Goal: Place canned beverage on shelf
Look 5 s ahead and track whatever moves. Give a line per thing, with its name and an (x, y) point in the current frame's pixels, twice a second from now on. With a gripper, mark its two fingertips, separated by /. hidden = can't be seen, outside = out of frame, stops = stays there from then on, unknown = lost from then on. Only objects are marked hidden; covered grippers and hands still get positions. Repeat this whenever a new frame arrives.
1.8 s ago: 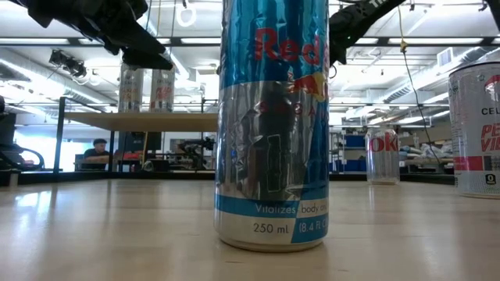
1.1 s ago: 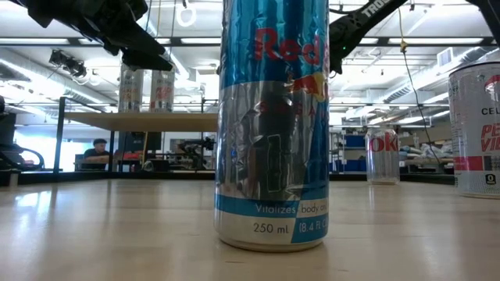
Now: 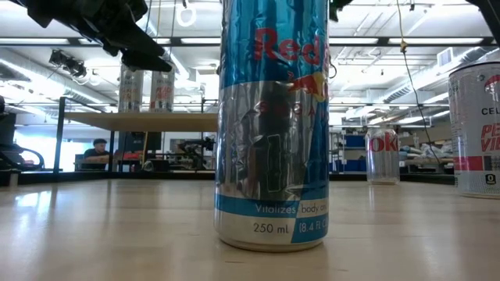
blue and silver Red Bull can: hidden hidden hidden hidden (219, 51) (215, 77) (220, 86) stops
robot's right gripper: (268, 87)/(274, 89) (259, 51)/(267, 53) (238, 15)/(246, 21) (231, 2)/(240, 9) (218, 29)/(227, 36) (211, 56)/(218, 61) (216, 65)/(222, 70) (214, 72)/(220, 76) (211, 69)/(218, 74) (210, 65)/(217, 70) (219, 55)/(227, 63)

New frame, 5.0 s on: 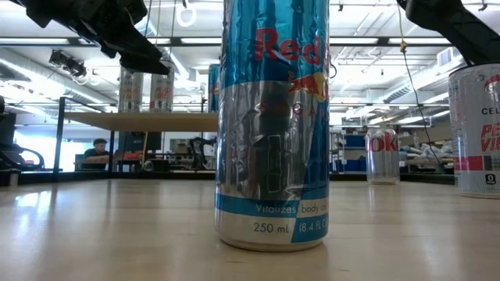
blue and silver Red Bull can: (219, 90) (216, 90) (214, 90) (211, 91) (208, 91) (204, 91) stops
robot's right gripper: (219, 55)/(227, 63) (231, 66)/(237, 70) (226, 74)/(231, 77) (220, 71)/(225, 74) (216, 66)/(221, 69) (218, 75)/(223, 77) (214, 78)/(220, 81) (210, 74)/(216, 76) (209, 71)/(214, 74) (228, 42)/(233, 47) (245, 34)/(250, 38)

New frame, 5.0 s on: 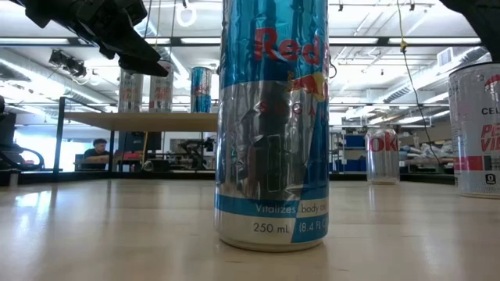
silver Diet Coke can: (383, 156) (383, 156) (383, 156) (383, 156) (383, 156) (383, 156) (383, 156) (383, 156) (382, 156) (382, 156) (374, 145)
robot's left gripper: (166, 74)/(159, 59) (166, 73)/(159, 59) (166, 74)/(159, 59) (166, 74)/(159, 59) (160, 77)/(150, 59) (162, 70)/(150, 51) stops
robot's right gripper: (245, 34)/(250, 38) (254, 45)/(261, 44) (294, 64)/(301, 56) (303, 65)/(310, 63) (338, 59)/(348, 60) (366, 81)/(379, 83) (370, 111)/(385, 113) (372, 127)/(388, 128) (375, 138)/(392, 140) (377, 139)/(390, 140) (370, 127)/(383, 130)

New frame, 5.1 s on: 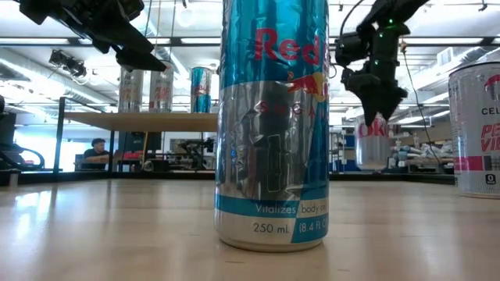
silver Diet Coke can: (372, 142) (338, 104) (321, 76) hidden hidden hidden hidden hidden hidden hidden hidden
robot's right gripper: (366, 123)/(379, 126) (337, 84)/(349, 91) (321, 57)/(333, 65) (291, 53)/(302, 62) (265, 52)/(274, 59) (252, 49)/(261, 57) (242, 55)/(250, 63) (244, 69)/(253, 76) (244, 73)/(253, 81) stops

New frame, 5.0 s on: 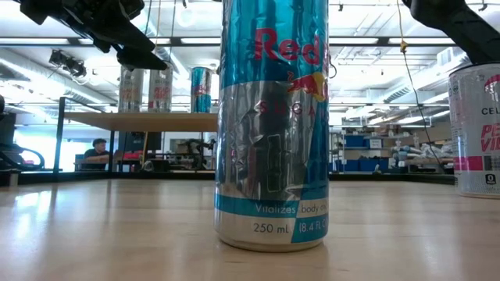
robot's right gripper: (244, 73)/(253, 82) (242, 71)/(251, 80) (244, 63)/(253, 73) (225, 49)/(235, 61) (222, 63)/(231, 73) (227, 67)/(236, 75) (229, 70)/(238, 77) (229, 72)/(240, 77) (229, 71)/(243, 78) (228, 69)/(244, 75) (223, 73)/(239, 79)

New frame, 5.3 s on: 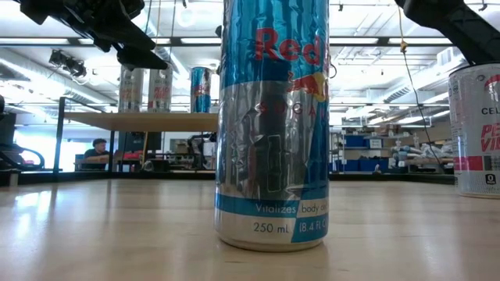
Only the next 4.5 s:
robot's left gripper: (165, 66)/(154, 47) (165, 66)/(154, 47) (165, 66)/(154, 47) (164, 68)/(153, 49) (171, 57)/(160, 36) (178, 41)/(168, 19) (178, 41)/(168, 19) (178, 40)/(169, 17) (178, 40)/(168, 18) (179, 42)/(172, 22)
robot's right gripper: (224, 73)/(240, 79) (221, 72)/(238, 79) (221, 70)/(239, 78) (219, 35)/(234, 49) (236, 3)/(245, 21) outside/(258, 10) outside/(264, 16) stops

